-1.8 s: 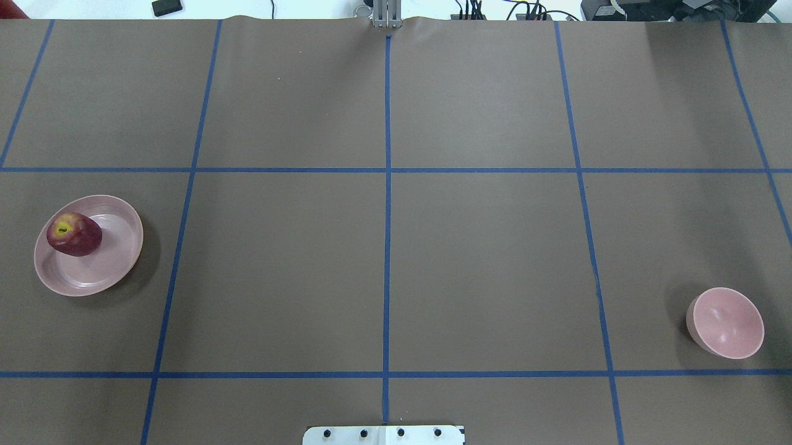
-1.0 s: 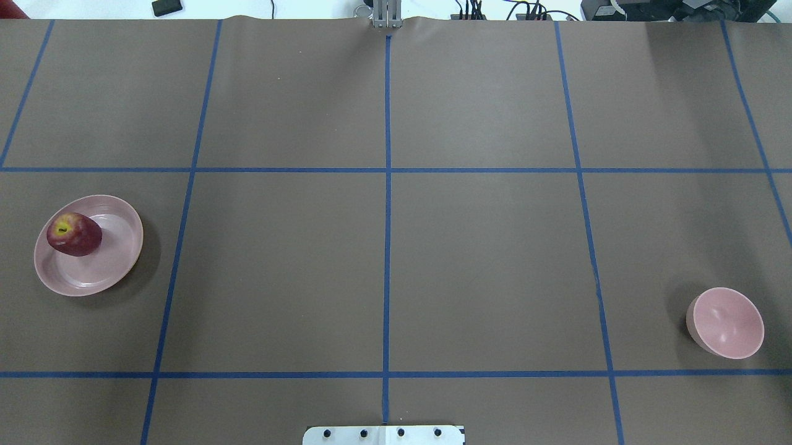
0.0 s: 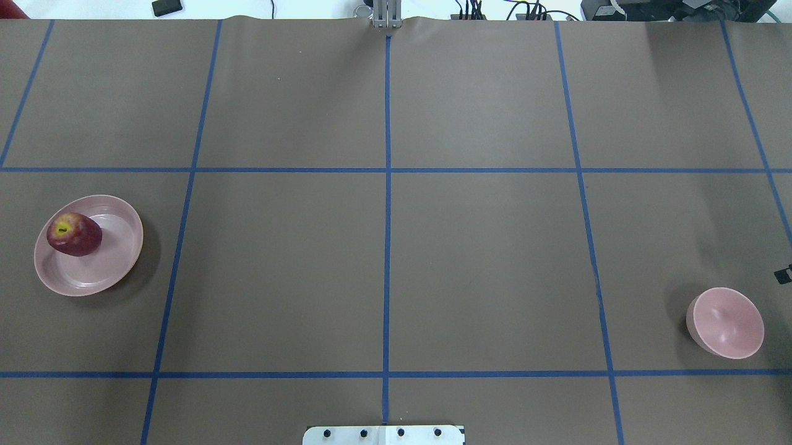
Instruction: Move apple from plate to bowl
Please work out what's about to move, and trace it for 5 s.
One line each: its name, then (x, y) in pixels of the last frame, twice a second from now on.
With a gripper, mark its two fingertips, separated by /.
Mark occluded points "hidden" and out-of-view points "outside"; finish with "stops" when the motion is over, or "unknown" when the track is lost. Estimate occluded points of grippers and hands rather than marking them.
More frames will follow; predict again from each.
pink bowl: (725, 323) (725, 323) (725, 323) (710, 324) (701, 290) (593, 220) (503, 171) (454, 159) (428, 162) (402, 166) (403, 169)
robot's left gripper: outside outside outside outside outside outside outside outside outside outside outside/(45, 199)
robot's right gripper: (778, 276)/outside (738, 309)/(774, 297) (716, 318)/(746, 308) (736, 316)/(737, 316) (729, 286)/(731, 286) (632, 214)/(634, 214) (519, 168)/(521, 168) (482, 154)/(483, 153) (447, 153)/(449, 153) (431, 169)/(433, 169) (419, 170)/(437, 172)

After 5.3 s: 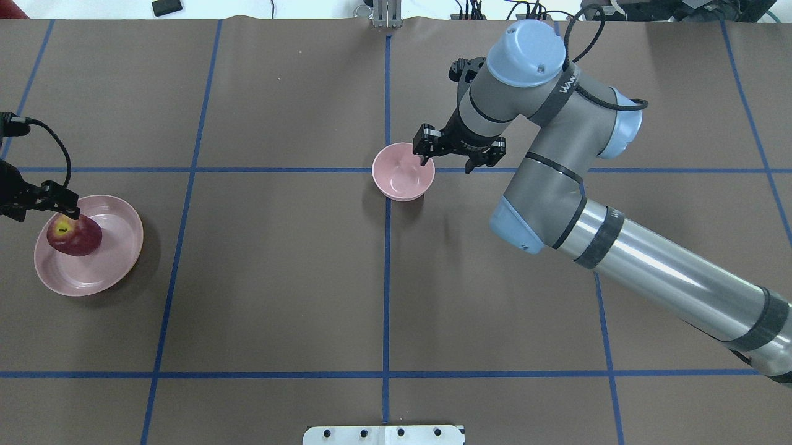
red apple: (74, 234) (74, 234) (74, 235) (94, 230) (154, 202) (288, 180) (365, 162) (395, 156) (402, 170) (403, 177) (402, 177)
robot's left gripper: (25, 215)/(76, 213) (39, 224)/(87, 223) (48, 227)/(95, 227) (70, 230)/(109, 228) (136, 198)/(175, 192) (269, 178)/(309, 167) (357, 155)/(396, 145) (375, 152)/(412, 143) (382, 166)/(419, 158) (383, 170)/(421, 163) (379, 163)/(423, 154)
robot's right gripper: (426, 162)/(465, 168) (469, 163)/(513, 171) (477, 162)/(522, 171) (483, 161)/(528, 170) (563, 147)/(608, 156) (689, 164)/(733, 161) (737, 181)/(781, 176) (740, 184)/(783, 178) stops

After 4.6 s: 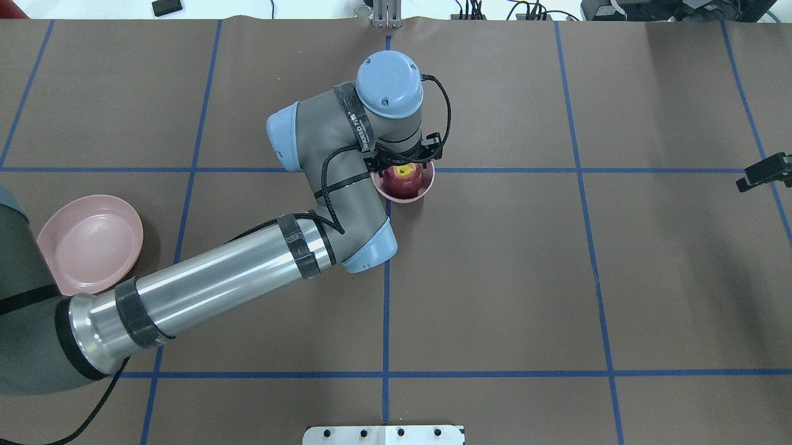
robot's left gripper: (383, 170)/(422, 162) (371, 158)/(416, 148) (239, 175)/(286, 172) (44, 171)/(91, 185) outside outside outside outside outside outside outside
robot's right gripper: (741, 186)/(785, 182) (742, 187)/(785, 183) (747, 180)/(790, 177) (759, 180)/outside (762, 180)/outside (771, 177)/outside (779, 182)/outside outside outside outside outside

